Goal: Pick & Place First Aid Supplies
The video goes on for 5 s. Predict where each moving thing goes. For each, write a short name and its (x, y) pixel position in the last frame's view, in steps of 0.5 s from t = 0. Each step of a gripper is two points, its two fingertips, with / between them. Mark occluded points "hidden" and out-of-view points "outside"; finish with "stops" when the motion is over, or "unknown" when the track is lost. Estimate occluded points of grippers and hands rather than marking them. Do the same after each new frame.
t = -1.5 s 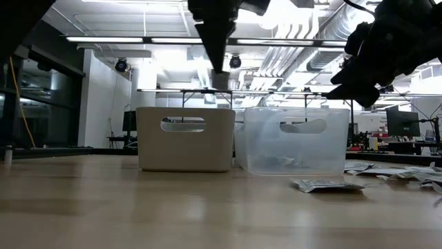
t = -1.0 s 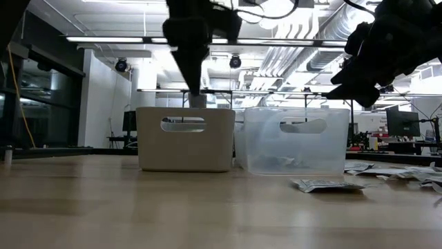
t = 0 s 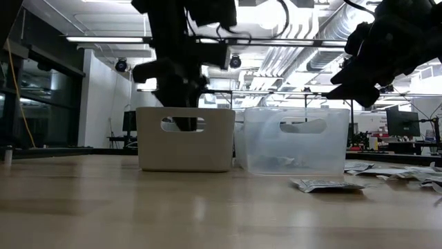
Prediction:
white packet with black print: (328, 185) (328, 185) (328, 185) (328, 185) (328, 185) (329, 186) (332, 187) (344, 188) stops
robot's left gripper: (193, 130)/(187, 132) (221, 73)/(215, 75) (235, 19)/(218, 19) (265, 38)/(234, 43) (326, 95)/(316, 102) (325, 143)/(318, 158) (331, 173)/(322, 191) (315, 227)/(306, 247) outside outside outside

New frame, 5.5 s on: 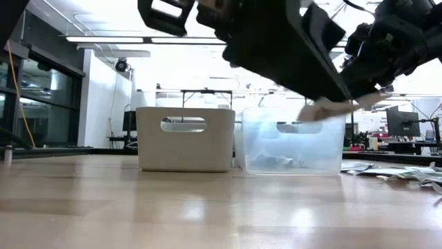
white packet with black print: (340, 107) hidden hidden hidden hidden hidden (271, 95) (269, 106) hidden hidden hidden
robot's left gripper: (333, 108)/(333, 108) (340, 8)/(340, 8) outside outside outside outside (303, 66)/(303, 66) (274, 105)/(274, 105) (277, 104)/(277, 102) (256, 5)/(256, 2) (207, 1)/outside

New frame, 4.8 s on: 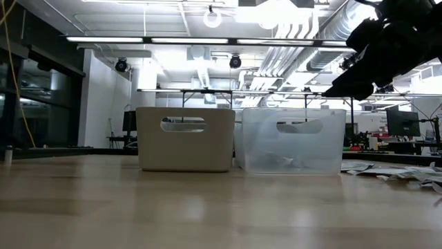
robot's left gripper: outside (178, 8)/(177, 5) (126, 25)/(122, 23) (117, 38)/(112, 36) (116, 63)/(113, 63) (112, 60)/(106, 61) stops
robot's right gripper: (332, 84)/(325, 94) (333, 85)/(325, 94) (332, 85)/(325, 94) (332, 85)/(325, 94) (332, 85)/(325, 94) (332, 85)/(325, 94) (332, 85)/(325, 94) (333, 85)/(324, 92) (330, 73)/(325, 88) (344, 75)/(346, 95) (384, 90)/(400, 113)

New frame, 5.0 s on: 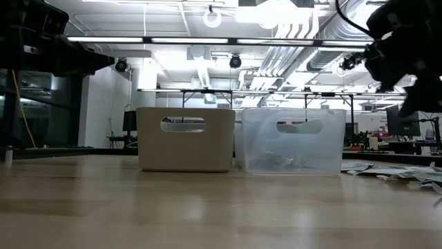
long packet with green print: (414, 175) (414, 175) (414, 175) (414, 175) (411, 175) (409, 176) (404, 179) (403, 179) (403, 179) (402, 179) (399, 176)
white packet with red print: (436, 186) (436, 186) (436, 186) (436, 186) (436, 186) (437, 187) (437, 189) (437, 189) (437, 189) (434, 191) (430, 193)
robot's right gripper: (384, 90)/(400, 113) outside outside outside outside outside outside outside (430, 149)/outside (415, 162)/(439, 186) (422, 185)/(423, 186)

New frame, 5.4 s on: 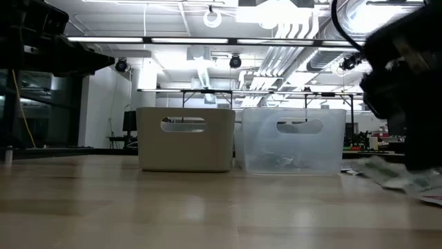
long packet with green print: (397, 174) (368, 112) (314, 51) (256, 53) (230, 79) (210, 104) hidden hidden hidden hidden hidden
robot's right gripper: (412, 168)/(412, 168) (393, 99)/(393, 99) (328, 38)/(328, 38) (257, 43)/(257, 43) (241, 78)/(241, 78) (209, 99)/(209, 99) (214, 110)/(214, 110) (212, 102)/(218, 109) (292, 83)/(300, 88) (376, 78)/(382, 90) outside/(430, 76)

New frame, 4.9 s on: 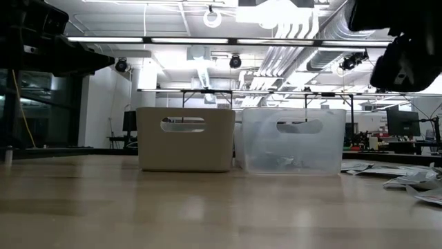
white packet with red print: (430, 196) (430, 196) (430, 195) (431, 192) (432, 184) (429, 128) (365, 110) (286, 104) (207, 98) hidden hidden
robot's right gripper: (440, 52)/(422, 78) outside/(439, 116) outside/(434, 164) outside/(433, 190) outside outside (321, 35)/(321, 35) (239, 61)/(239, 61) (209, 97)/(209, 97) (207, 113)/(207, 113) (205, 111)/(211, 117)

